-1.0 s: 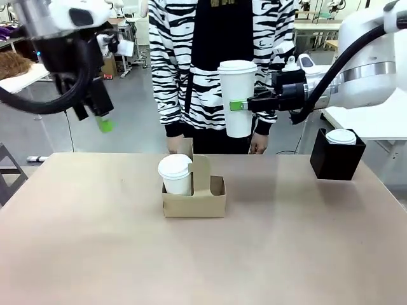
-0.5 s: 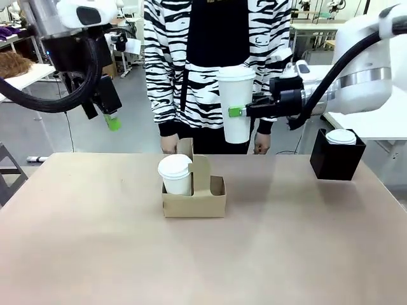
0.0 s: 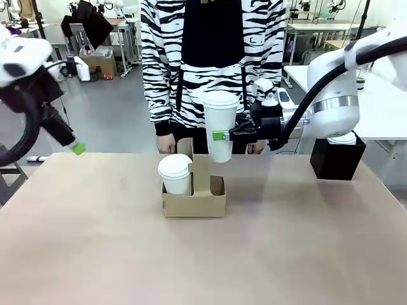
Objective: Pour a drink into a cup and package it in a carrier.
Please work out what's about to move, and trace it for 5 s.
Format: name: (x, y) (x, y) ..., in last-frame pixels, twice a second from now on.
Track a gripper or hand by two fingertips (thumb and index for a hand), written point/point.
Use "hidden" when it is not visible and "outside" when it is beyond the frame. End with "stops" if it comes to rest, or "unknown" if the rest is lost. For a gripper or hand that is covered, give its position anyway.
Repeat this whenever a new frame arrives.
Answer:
white lidded paper cup: (220, 126) (213, 140) (211, 153) (210, 164) (211, 173) (212, 177) stops
hand on the left: (172, 152)/(169, 156) (173, 152)/(169, 156) (173, 152)/(169, 156) (174, 152)/(170, 156) (174, 152)/(170, 156) (173, 152)/(169, 156) (173, 152)/(169, 156) (174, 152)/(170, 156) (174, 152)/(170, 156) (176, 151)/(172, 156) (182, 147)/(178, 153)
robot's left gripper: (83, 150)/(72, 132) (75, 170)/(70, 149) stops
robot's right gripper: (210, 126)/(213, 135) (202, 138)/(206, 150) (200, 152)/(206, 164) (199, 164)/(206, 175) (201, 174)/(211, 187) (204, 171)/(215, 185) (220, 162)/(229, 176) (268, 146)/(267, 160) (335, 142)/(316, 152) (347, 142)/(324, 149) (346, 143)/(322, 151)

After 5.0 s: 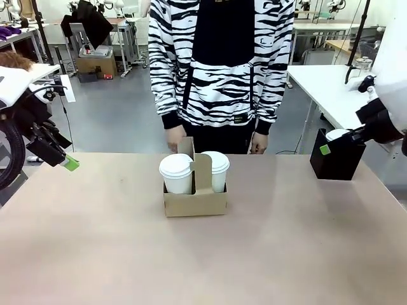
white lidded paper cup: (212, 179) (213, 178) (215, 177) (231, 157) (274, 117) (307, 87) (331, 82) (348, 78) (357, 78) (361, 77) (362, 77)
white lidded paper cup: (178, 180) (178, 180) (180, 180) (205, 160) (265, 120) (318, 90) (352, 84) (371, 79) hidden hidden hidden
brown cardboard cup carrier: (195, 185) (195, 185) (197, 185) (216, 166) (266, 126) (310, 94) (339, 86) (356, 80) (365, 78) stops
hand on the left: (182, 147)/(178, 153) (194, 117)/(192, 122) (199, 140)/(196, 146) (227, 125)/(223, 131) (281, 87)/(277, 93) (325, 61)/(322, 67) (354, 58)/(351, 63) (374, 51)/(372, 57) (388, 51)/(385, 56) (389, 50)/(387, 56) (336, 84)/(333, 90)
hand on the right: (252, 151)/(256, 154) (256, 148)/(258, 151) (245, 133)/(245, 137) outside outside outside outside outside outside outside outside

